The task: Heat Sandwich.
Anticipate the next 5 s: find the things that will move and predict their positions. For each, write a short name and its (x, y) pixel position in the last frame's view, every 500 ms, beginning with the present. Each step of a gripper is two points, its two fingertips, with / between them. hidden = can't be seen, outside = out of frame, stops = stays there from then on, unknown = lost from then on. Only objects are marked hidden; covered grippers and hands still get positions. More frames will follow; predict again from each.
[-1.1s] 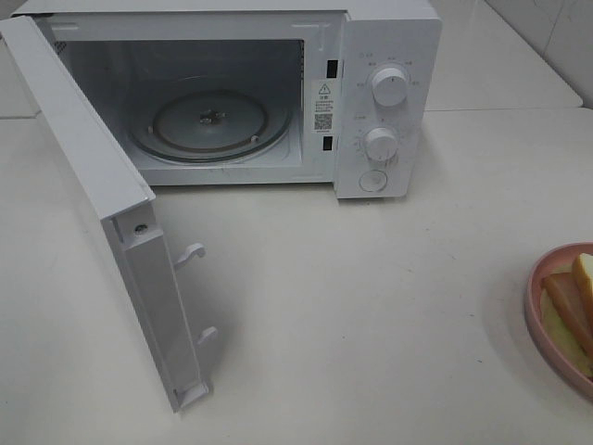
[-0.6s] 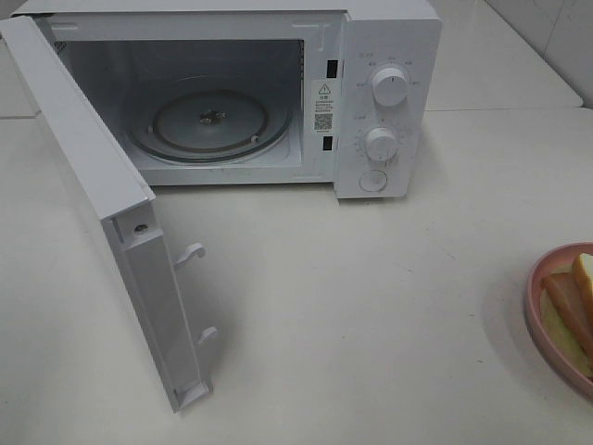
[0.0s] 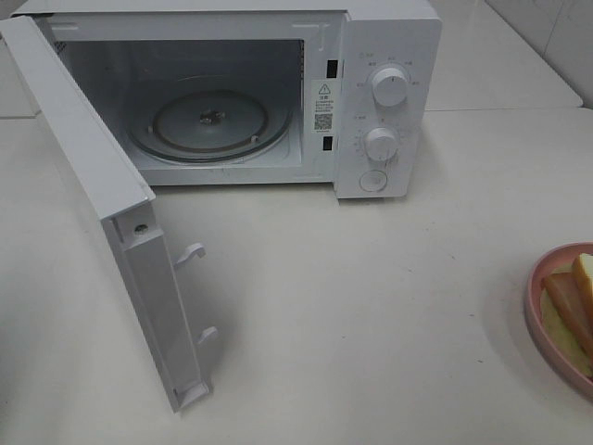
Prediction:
white microwave door: (98, 197) (98, 197) (98, 197) (113, 191) (154, 167) (184, 140) (186, 128) (188, 116) (190, 110) stops
black robot gripper: outside outside outside (70, 250)/(59, 187) (153, 232)/(139, 173) (218, 186)/(195, 138) (264, 165)/(236, 125) (310, 144)/(276, 112) (334, 139)/(299, 112) (324, 165)/(286, 143) (269, 256)/(221, 248)

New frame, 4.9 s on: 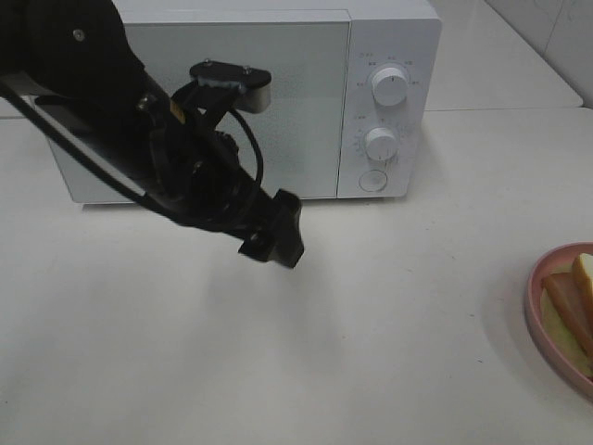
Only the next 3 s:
black robot gripper: (296, 261)/(257, 255) (162, 235)/(78, 222) outside outside outside outside outside

